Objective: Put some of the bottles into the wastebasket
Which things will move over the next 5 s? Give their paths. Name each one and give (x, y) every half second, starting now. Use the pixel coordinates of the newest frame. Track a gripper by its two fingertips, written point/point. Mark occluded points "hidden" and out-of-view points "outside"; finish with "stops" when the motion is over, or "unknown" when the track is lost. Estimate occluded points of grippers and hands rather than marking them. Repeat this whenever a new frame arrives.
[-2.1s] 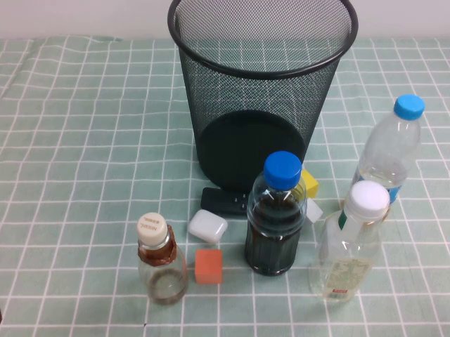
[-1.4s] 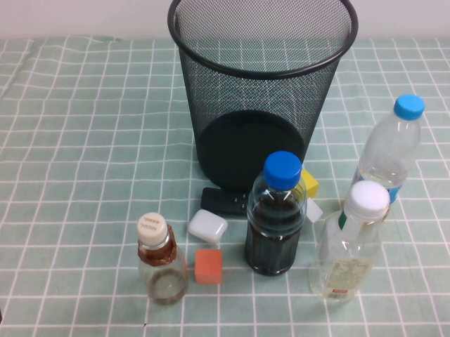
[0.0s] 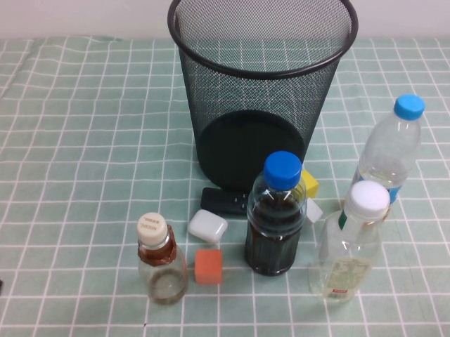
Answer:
small brown-label bottle with cream cap: (162, 261) (162, 261) (162, 261) (162, 261) (162, 261) (161, 244) (132, 88) (186, 6) (238, 47) (246, 115) (240, 140)
robot's left gripper: outside (24, 239)/(24, 239) (157, 196)/(157, 196) (126, 185)/(158, 204) (146, 208)/(184, 226) (166, 208)/(187, 218) outside outside (267, 0)/(282, 9) (266, 23)/(285, 34) outside

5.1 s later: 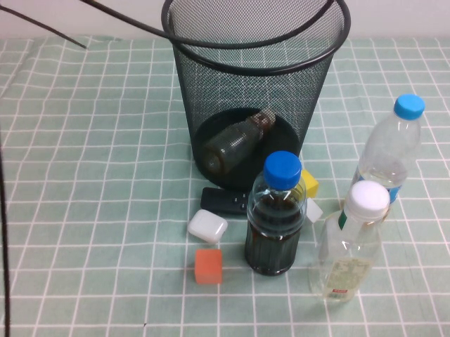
small brown-label bottle with cream cap: (238, 143) (245, 145) (249, 147) (244, 144) (247, 146) (249, 148) (248, 147) (247, 146) (248, 147) stops
clear bottle with white cap: (349, 246) (349, 246) (349, 246) (349, 246) (349, 246) (349, 246) hidden hidden (268, 29) (238, 76) (230, 87)
robot's left gripper: outside outside (77, 39)/(77, 39) (4, 228)/(5, 228) (42, 308)/(42, 309) stops
robot's right gripper: outside outside outside outside (381, 139)/(420, 119) (338, 164)/(367, 151) outside outside outside outside outside

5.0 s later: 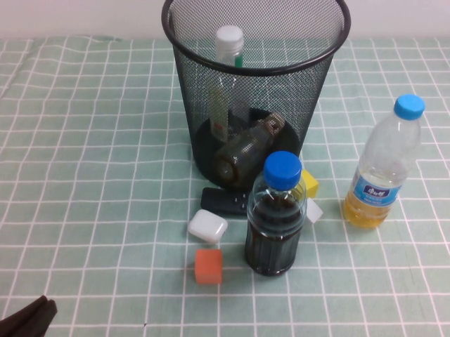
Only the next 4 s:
robot's left gripper: (42, 309)/(42, 309) (42, 309)/(42, 309) (42, 309)/(42, 309) (42, 309)/(42, 309) (42, 309)/(42, 309) (42, 309)/(42, 309) outside outside outside

